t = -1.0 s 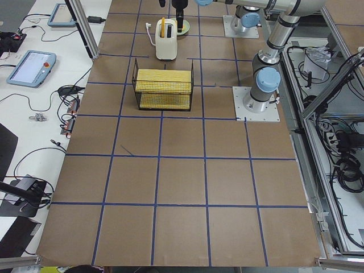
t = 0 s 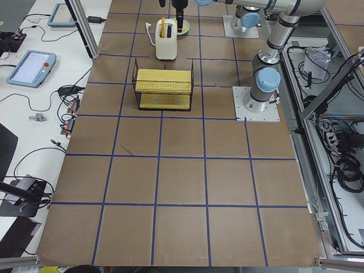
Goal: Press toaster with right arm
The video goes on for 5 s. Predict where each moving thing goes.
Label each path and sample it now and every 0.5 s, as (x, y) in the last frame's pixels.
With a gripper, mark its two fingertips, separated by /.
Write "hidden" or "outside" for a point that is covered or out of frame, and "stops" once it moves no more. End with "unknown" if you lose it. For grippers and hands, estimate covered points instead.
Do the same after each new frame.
left gripper: (162, 7)/(163, 7) (162, 7)/(163, 7) (162, 7)/(163, 7) (162, 9)/(164, 9) (163, 13)/(164, 13) (164, 16)/(165, 16) (164, 18)/(166, 18) (164, 19)/(166, 19) (164, 19)/(166, 19) (165, 22)/(166, 22) (165, 24)/(166, 24)

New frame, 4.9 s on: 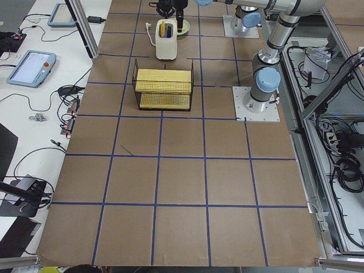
left gripper: (165, 24)/(166, 24) (165, 26)/(166, 26) (165, 27)/(167, 27) (166, 27)/(167, 27) (166, 27)/(167, 27) (165, 23)/(167, 23) (163, 13)/(164, 13) (162, 7)/(163, 7) stops

